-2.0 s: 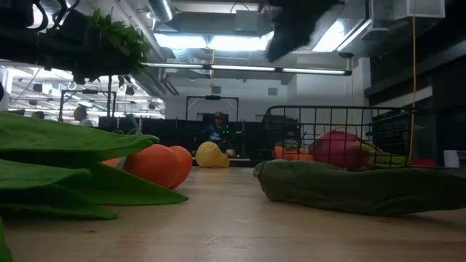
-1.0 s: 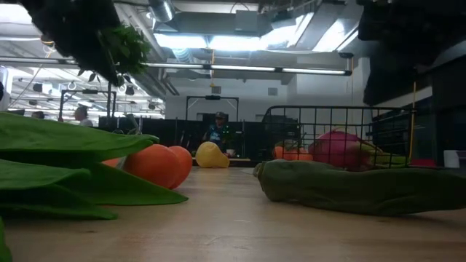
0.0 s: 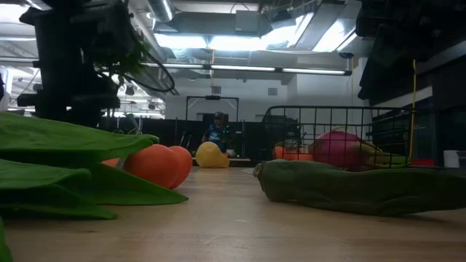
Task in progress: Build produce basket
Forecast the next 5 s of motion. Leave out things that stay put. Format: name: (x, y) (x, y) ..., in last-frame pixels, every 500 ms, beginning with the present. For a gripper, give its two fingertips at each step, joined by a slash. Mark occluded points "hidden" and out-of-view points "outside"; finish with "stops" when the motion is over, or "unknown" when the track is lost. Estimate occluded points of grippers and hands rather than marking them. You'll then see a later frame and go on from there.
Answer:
dark purple eggplant: hidden hidden hidden hidden hidden (179, 63) (202, 79) (240, 107) (279, 135) (294, 146) (294, 146)
robot's left gripper: (70, 152)/(82, 154) (70, 152)/(84, 154) (54, 153)/(63, 157) (43, 159)/(44, 165) (27, 168)/(29, 173) (133, 95)/(134, 95) (267, 34)/(269, 33) (307, 67)/(310, 64) (306, 71)/(312, 66) (212, 91)/(213, 86) (134, 106)/(125, 105)
robot's right gripper: (362, 85)/(361, 94) (361, 85)/(360, 94) (361, 85)/(360, 94) (361, 85)/(360, 94) (361, 85)/(360, 94) (392, 89)/(387, 101) outside outside outside (454, 95)/(449, 108) (411, 89)/(411, 100)

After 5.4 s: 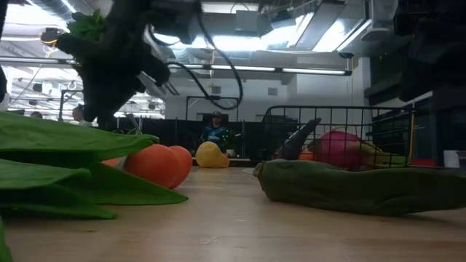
dark grape bunch: hidden hidden hidden hidden hidden hidden (144, 134) (183, 101) (247, 46) (287, 61) (292, 121)
robot's left gripper: (104, 125)/(94, 123) (139, 128)/(132, 126) (129, 143)/(123, 143) (123, 145)/(126, 143) (120, 147)/(126, 147) (114, 163)/(121, 166) (140, 159)/(140, 159) (193, 112)/(193, 112) (259, 22)/(259, 22) (301, 44)/(301, 44) (300, 73)/(303, 72)

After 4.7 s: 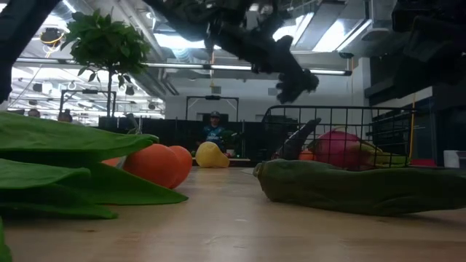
dark grape bunch: (297, 85) (288, 144) stops
robot's left gripper: (301, 70)/(302, 70) (299, 74)/(303, 73) (294, 96)/(298, 96) (259, 72)/(261, 74) (214, 88)/(215, 90) (206, 127)/(208, 127) (209, 145)/(209, 145) (209, 129)/(209, 129) (215, 124)/(215, 124) (212, 148)/(212, 148) (196, 149)/(196, 149)

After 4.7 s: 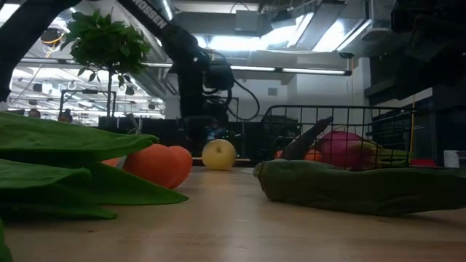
robot's left gripper: (195, 154)/(195, 154) (204, 142)/(204, 142) (208, 140)/(208, 141) (211, 152)/(212, 153) (199, 156)/(199, 157) (189, 148)/(190, 148) (198, 148)/(198, 148) (195, 148)/(200, 149) (196, 151)/(201, 153) (197, 157)/(201, 160) (200, 164)/(205, 166)

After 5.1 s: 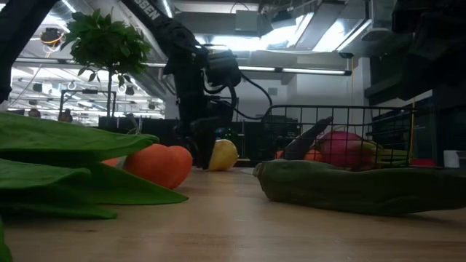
dark purple eggplant: (301, 144) (301, 144) (301, 144) (301, 144) (307, 146) (310, 147) stops
yellow pear: (220, 156) (220, 156) (226, 144) (273, 100) (292, 114) (291, 135) stops
robot's left gripper: (201, 164)/(206, 166) (199, 165)/(199, 165) (207, 126)/(207, 126) (248, 69)/(248, 69) (280, 63)/(281, 63) (263, 60)/(266, 61) (189, 57)/(188, 56) (131, 52)/(130, 51) (148, 62)/(149, 60) (135, 32)/(127, 28) (122, 39)/(115, 34)
robot's right gripper: (405, 84)/(404, 96) (405, 84)/(404, 96) (410, 82)/(408, 95) (410, 80)/(409, 94) (409, 77)/(408, 91) (410, 77)/(408, 92) (408, 78)/(406, 92) (404, 77)/(402, 91) (376, 65)/(377, 79) outside outside

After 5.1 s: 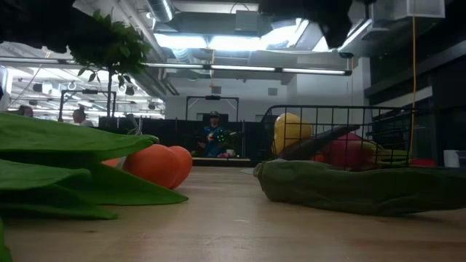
long green pepper: (360, 188) (360, 188) (360, 188) (364, 187) (374, 185) (374, 184) (356, 163) (327, 75) (323, 37) (348, 99) (357, 147)
robot's left gripper: (119, 37)/(110, 32) (112, 42)/(102, 37) (112, 40)/(103, 35) (112, 42)/(103, 37) (111, 46)/(102, 41) (111, 47)/(102, 43) (111, 48)/(102, 43) (112, 48)/(103, 44) (111, 49)/(102, 45) stops
robot's right gripper: outside/(260, 3) (268, 49)/(272, 68) (336, 179)/(333, 185) (357, 199)/(352, 198) (385, 210)/(376, 204) (376, 213)/(369, 207) (346, 182)/(346, 182) (324, 63)/(324, 63) (334, 27)/(334, 27) (355, 77)/(357, 77) (337, 78)/(348, 80)

